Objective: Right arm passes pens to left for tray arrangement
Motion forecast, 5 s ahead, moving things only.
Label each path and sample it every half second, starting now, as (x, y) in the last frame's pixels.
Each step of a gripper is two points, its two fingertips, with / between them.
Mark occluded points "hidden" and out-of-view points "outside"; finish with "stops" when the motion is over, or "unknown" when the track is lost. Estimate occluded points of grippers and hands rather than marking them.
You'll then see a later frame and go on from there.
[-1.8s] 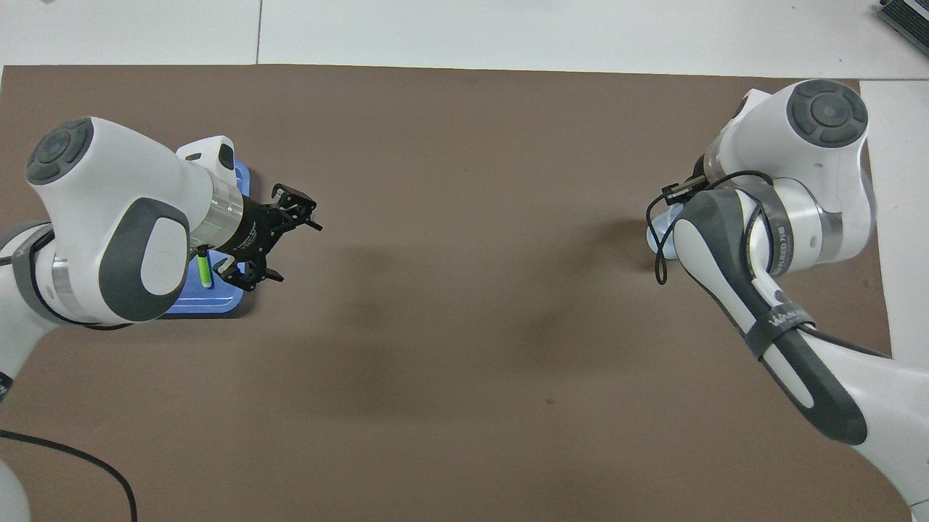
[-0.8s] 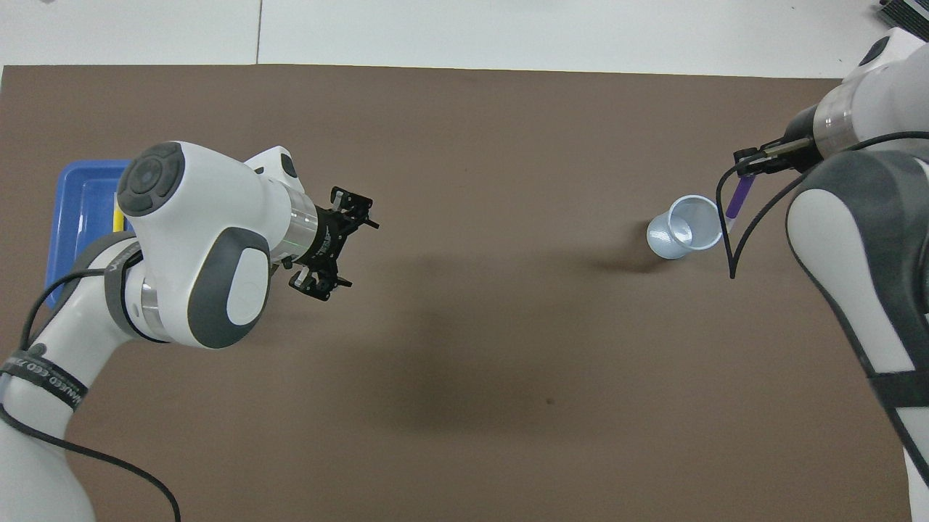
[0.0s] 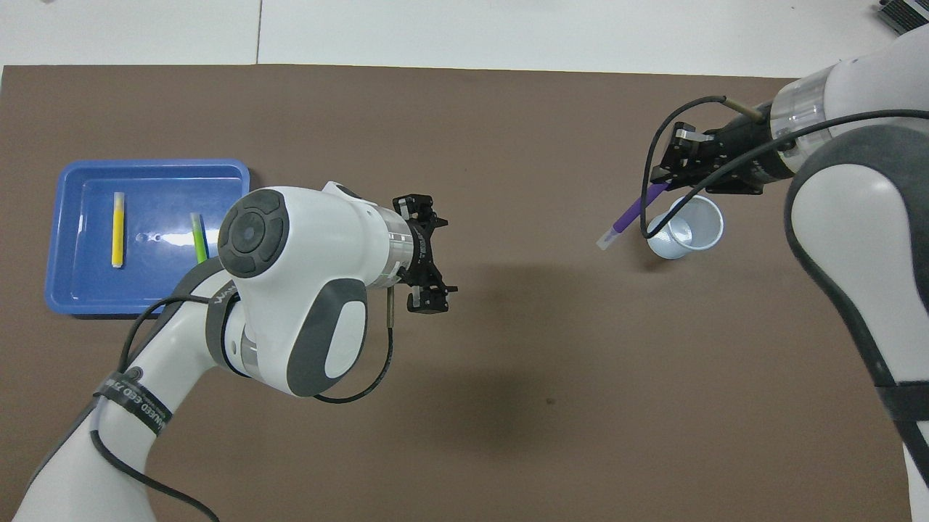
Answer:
purple pen: (631, 215) (574, 222) (560, 226) (560, 226) (560, 226) (560, 226) (560, 226) (560, 226) (560, 226) (559, 224) (544, 220)
robot's left gripper: (440, 224)/(448, 285) (489, 229)/(514, 289) (506, 218)/(544, 273) (511, 201)/(552, 253) (538, 193)/(573, 242) (553, 200)/(579, 238) (553, 202)/(573, 233) (554, 211)/(569, 235) (554, 214)/(561, 227) stops
robot's right gripper: (668, 181)/(657, 176) (607, 192)/(596, 185) (592, 196)/(582, 189) (592, 196)/(582, 189) (592, 195)/(582, 188) (592, 197)/(582, 190) (592, 198)/(582, 191) (592, 198)/(582, 191) (591, 199)/(581, 192) (591, 199)/(581, 192) (598, 202)/(577, 187)

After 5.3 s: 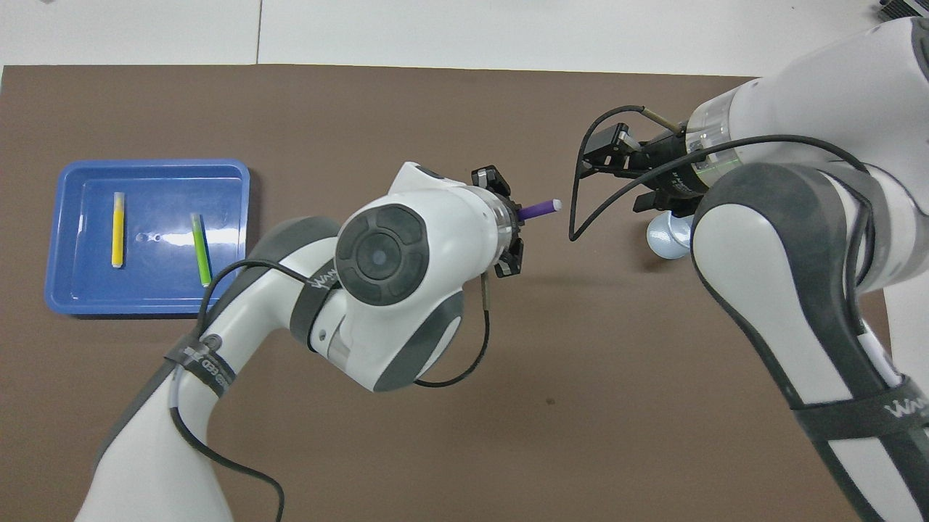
purple pen: (521, 216) (396, 165) (297, 170) (217, 202) (159, 223) (149, 230) (152, 245) (154, 248) stops
robot's left gripper: (514, 208)/(517, 221) (395, 156)/(396, 169) (300, 162)/(296, 173) (219, 192)/(210, 200) (165, 219)/(154, 222) (151, 231)/(141, 233) (157, 243)/(147, 244) (159, 247)/(147, 248) (161, 243)/(129, 244) (142, 224)/(93, 230) (131, 225)/(71, 233)
robot's right gripper: (632, 203)/(584, 173) (736, 197)/(673, 180) (808, 225)/(737, 215) (824, 248)/(749, 239) (825, 249)/(751, 240) (839, 249)/(764, 238) (840, 247)/(766, 239) (854, 238)/(781, 229) (849, 240)/(777, 232) stops

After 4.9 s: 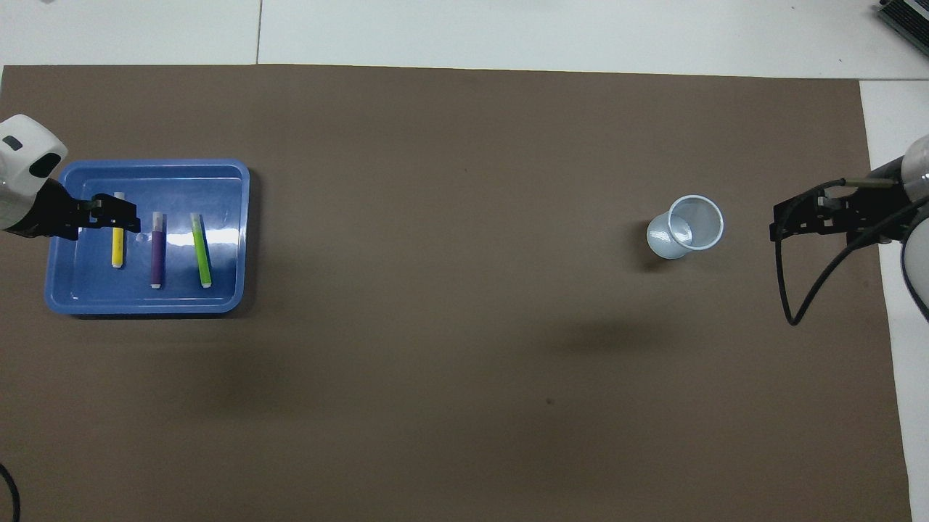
robot's left gripper: (132, 225)/(73, 232) (99, 221)/(33, 229) (65, 255)/outside (69, 282)/outside (92, 254)/(10, 262) (103, 244)/(25, 252) (131, 242)/(53, 246) (123, 239)/(44, 244) stops

